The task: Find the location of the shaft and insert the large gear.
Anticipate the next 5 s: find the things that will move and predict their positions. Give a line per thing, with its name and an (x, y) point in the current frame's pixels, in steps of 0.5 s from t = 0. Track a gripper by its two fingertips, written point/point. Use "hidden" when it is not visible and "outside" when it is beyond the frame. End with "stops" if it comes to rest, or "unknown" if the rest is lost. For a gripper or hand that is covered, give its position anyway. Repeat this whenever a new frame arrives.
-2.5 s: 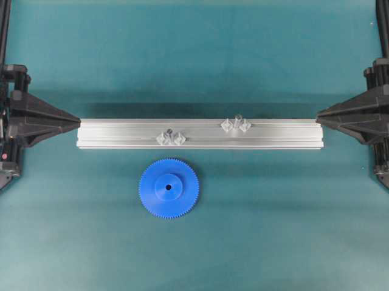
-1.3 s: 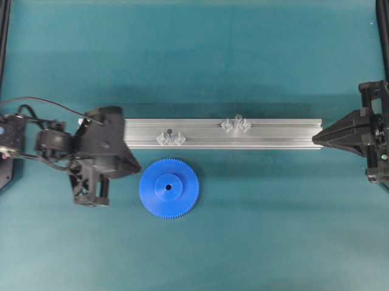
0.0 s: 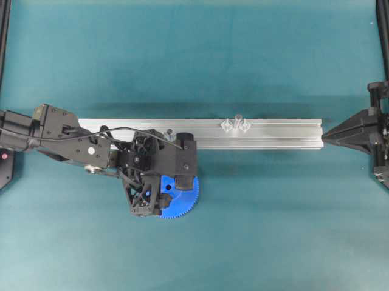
large blue gear: (169, 188) (169, 188) (169, 188) (169, 188) (170, 187) (179, 179) (199, 162) (219, 145) (236, 131) (238, 128) (243, 121)
robot's left gripper: (183, 165)/(181, 203) (181, 169)/(179, 207) (181, 170)/(179, 208) (172, 175)/(170, 205) (174, 175)/(173, 205) (184, 170)/(182, 201) (208, 151)/(207, 185) (233, 125)/(232, 161) (241, 115)/(238, 149) (248, 113)/(242, 146) (254, 106)/(252, 139)

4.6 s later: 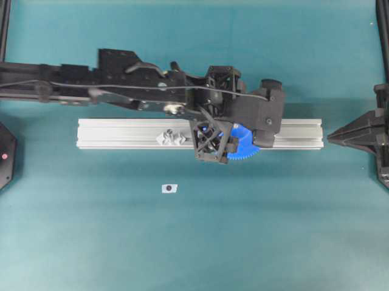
large blue gear: (238, 128) (244, 120) (244, 111) (240, 114) (241, 119) (243, 123) (240, 124) (241, 119) (240, 116) (240, 118) (237, 122)
robot's left gripper: (248, 113)/(242, 146) (254, 105)/(253, 138) (246, 92)/(249, 125) (243, 100)/(248, 130) (244, 106)/(248, 136) (233, 119)/(237, 149) (231, 110)/(235, 140) (230, 101)/(234, 130) (225, 99)/(230, 128) (227, 98)/(231, 127) (226, 97)/(231, 134)

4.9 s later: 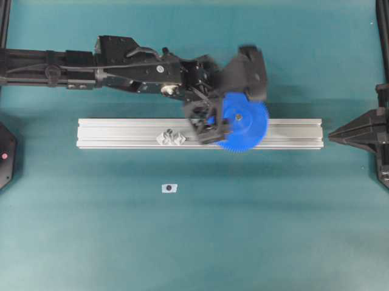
robot's left gripper: (226, 94)/(232, 132) (227, 99)/(232, 137) (232, 108)/(235, 150) (222, 101)/(224, 145) (198, 100)/(200, 145) (173, 108)/(172, 155) (172, 112)/(171, 158) (172, 114)/(170, 160) stops

